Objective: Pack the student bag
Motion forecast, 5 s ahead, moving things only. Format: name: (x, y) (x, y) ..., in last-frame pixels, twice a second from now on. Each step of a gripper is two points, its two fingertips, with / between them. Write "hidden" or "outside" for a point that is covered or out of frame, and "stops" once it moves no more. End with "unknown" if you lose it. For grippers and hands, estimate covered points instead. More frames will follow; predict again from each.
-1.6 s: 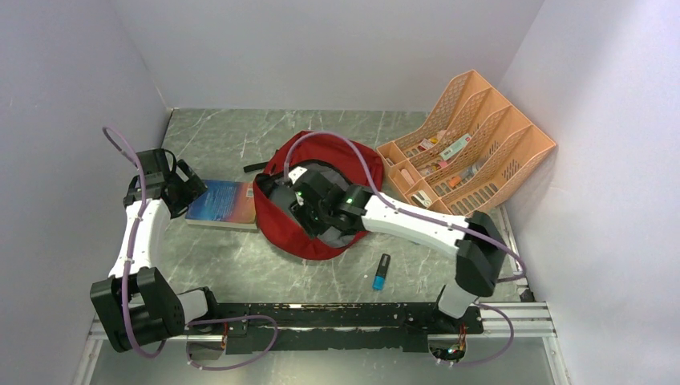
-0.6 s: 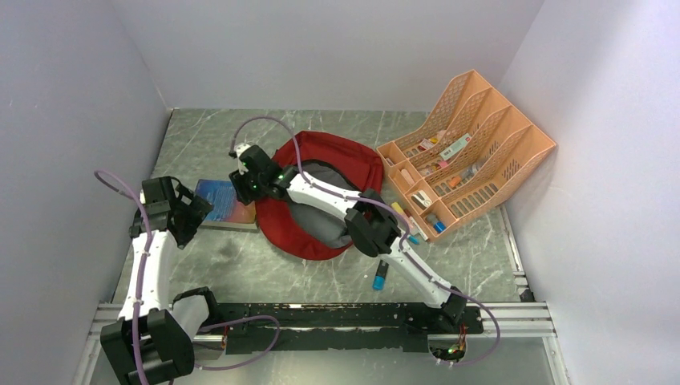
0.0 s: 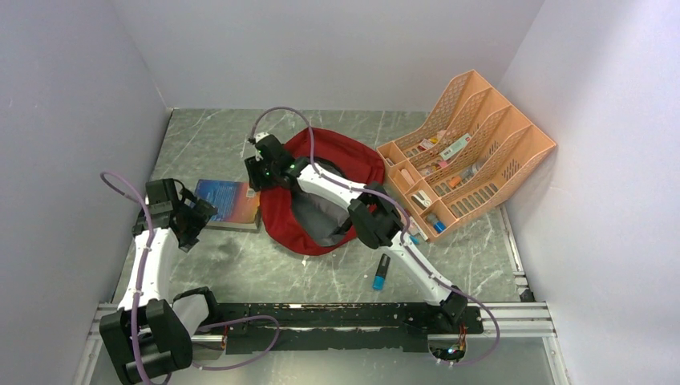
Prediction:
blue and orange book: (226, 204) (226, 211) (226, 217) (226, 221) (226, 221) (226, 221) (225, 217) (224, 213) (225, 208) (233, 205) (239, 204)
robot's left gripper: (198, 239)/(215, 214) (202, 238)/(218, 213) (205, 242)/(221, 218) (198, 238)/(215, 216) (202, 236)/(216, 217) (204, 236)/(215, 219) (205, 236)/(215, 220) (205, 226)/(214, 214) (205, 220)/(212, 210) (216, 214)/(221, 206) (221, 216)/(225, 210)
robot's right gripper: (252, 186)/(264, 181) (250, 194)/(257, 189) (252, 223)/(257, 216) (253, 208)/(263, 199) (237, 200)/(249, 195) (238, 207)/(253, 203) (237, 208)/(250, 206) (239, 209)/(250, 210) (238, 203)/(249, 207) (248, 199)/(263, 200) (251, 197)/(265, 199)

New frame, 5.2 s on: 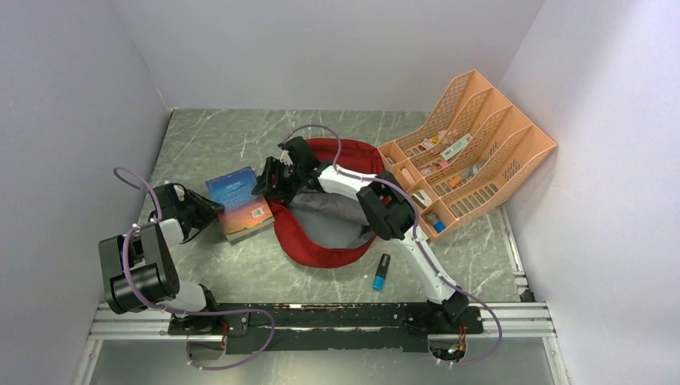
blue and orange book: (239, 204) (238, 203) (237, 200) (268, 164) (311, 171) (328, 200) (331, 209) (328, 213) (308, 204) (270, 180) (235, 175)
robot's left gripper: (221, 216)/(225, 210) (221, 216)/(225, 210) (217, 223)/(228, 209) (198, 182)/(219, 168) (255, 136)/(275, 147) (300, 158)/(306, 193) (311, 189)/(310, 211) (320, 207)/(319, 215) (312, 205)/(313, 213) (259, 168)/(266, 172) (223, 168)/(232, 168)
robot's right gripper: (251, 195)/(263, 199) (244, 196)/(251, 201) (246, 198)/(250, 199) (267, 161)/(271, 160) (325, 165)/(329, 161) (340, 206)/(341, 200) (342, 211)/(343, 204) (338, 215)/(338, 207) (340, 208)/(342, 193) (349, 194)/(359, 177) (328, 219)/(332, 202)

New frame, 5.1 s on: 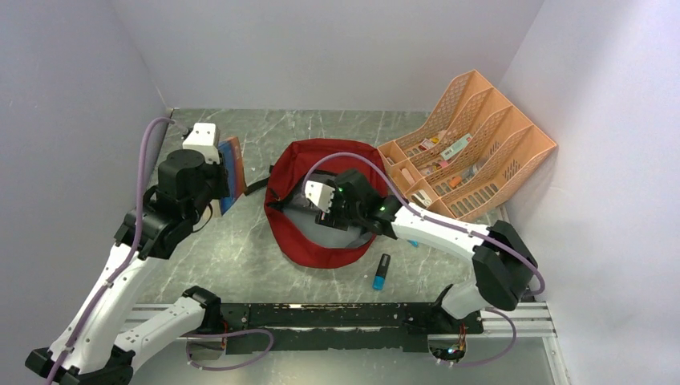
blue and orange book: (226, 177) (223, 179) (220, 180) (219, 184) (226, 189) (252, 206) (267, 193) (275, 185) (286, 183) (292, 183) hidden
red backpack with grey lining: (326, 202) (326, 202) (325, 202) (312, 201) (292, 201) (293, 200) (289, 202) stops
robot's left gripper: (218, 169)/(227, 170) (215, 171)/(224, 172) (212, 173)/(221, 174) (209, 180)/(218, 179) (220, 179)/(229, 177) (239, 199)/(245, 194) (257, 191)/(261, 185) (265, 180)/(268, 175) (279, 172)/(281, 167) (294, 169)/(297, 165) (297, 173)/(306, 161)
robot's right gripper: (329, 217)/(334, 196) (331, 221)/(334, 200) (331, 205)/(331, 203) (302, 172)/(302, 172) (283, 155)/(283, 155) (285, 152)/(285, 152) (277, 155)/(277, 155) (278, 160)/(278, 160) (275, 165)/(275, 165) stops

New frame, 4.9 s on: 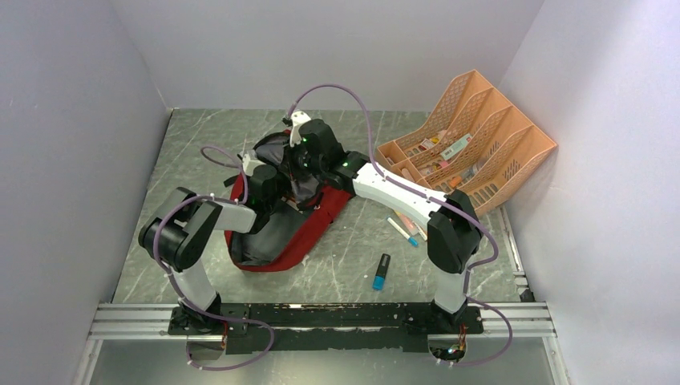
blue and orange book: hidden hidden hidden hidden (285, 203) (286, 196) (289, 185) (291, 174) (293, 174) (292, 181) (291, 184)
red backpack with grey lining: (286, 203) (285, 203) (271, 220) (269, 226) (268, 223) (271, 215) (276, 201) (281, 189) (284, 194) (283, 200) (282, 202)
robot's left gripper: (298, 172)/(305, 161) (286, 180)/(301, 163) (259, 201)/(280, 187) (254, 215)/(274, 202) (269, 220)/(289, 209) (248, 198)/(269, 186) (234, 199)/(260, 187) (235, 196)/(261, 184) (233, 192)/(259, 179) (212, 215)/(240, 198) (217, 221)/(246, 208)
robot's right gripper: (280, 168)/(280, 168) (280, 168)/(280, 168) (265, 187)/(265, 187) (259, 199)/(259, 199) (272, 169)/(272, 169) (286, 152)/(286, 152) (306, 121)/(306, 121) (307, 101)/(307, 101) (308, 130)/(310, 128) (290, 195)/(299, 182) (304, 177)/(320, 169)

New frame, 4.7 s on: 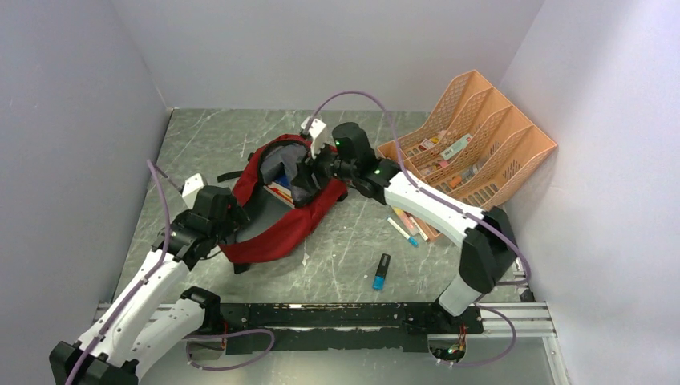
red backpack with grey lining: (283, 202) (282, 202) (281, 201) (282, 200) (291, 199) (301, 202) stops
robot's left gripper: (213, 230)/(241, 214) (224, 212)/(254, 204) (232, 194)/(258, 189) (241, 187)/(247, 186) (227, 182)/(228, 182) (232, 202)/(247, 195) (234, 223)/(251, 213) (238, 235)/(252, 225) (248, 228)/(248, 228) (247, 220)/(247, 220) (247, 220)/(247, 220)
robot's right gripper: (292, 182)/(303, 168) (316, 191)/(333, 188) (322, 189)/(339, 192) (324, 190)/(326, 190) (359, 182)/(359, 182) (357, 174)/(368, 173) (313, 209)/(318, 198) (289, 201)/(290, 192) (274, 225)/(275, 223) (276, 229)/(276, 228) (292, 246)/(292, 246)

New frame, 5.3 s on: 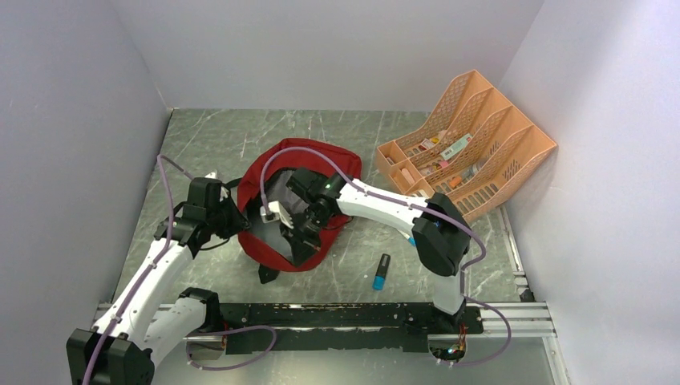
robot's left gripper: (249, 224)/(249, 224) (249, 224)/(249, 224) (248, 223)/(248, 223) (248, 223)/(248, 223) (248, 224)/(248, 224) (241, 223)/(242, 222) (232, 216)/(245, 210) (273, 198)/(285, 198) (323, 212)/(334, 215) (335, 218)/(346, 220) (334, 216)/(346, 217)
robot's right gripper: (295, 268)/(295, 268) (286, 229)/(286, 226) (316, 151)/(316, 151) (319, 185)/(319, 185) (299, 223)/(299, 223) (306, 213)/(309, 211) (347, 195)/(350, 195) (367, 204)/(383, 207) (357, 201)/(373, 206) (348, 207)/(358, 211) (350, 212)/(350, 212)

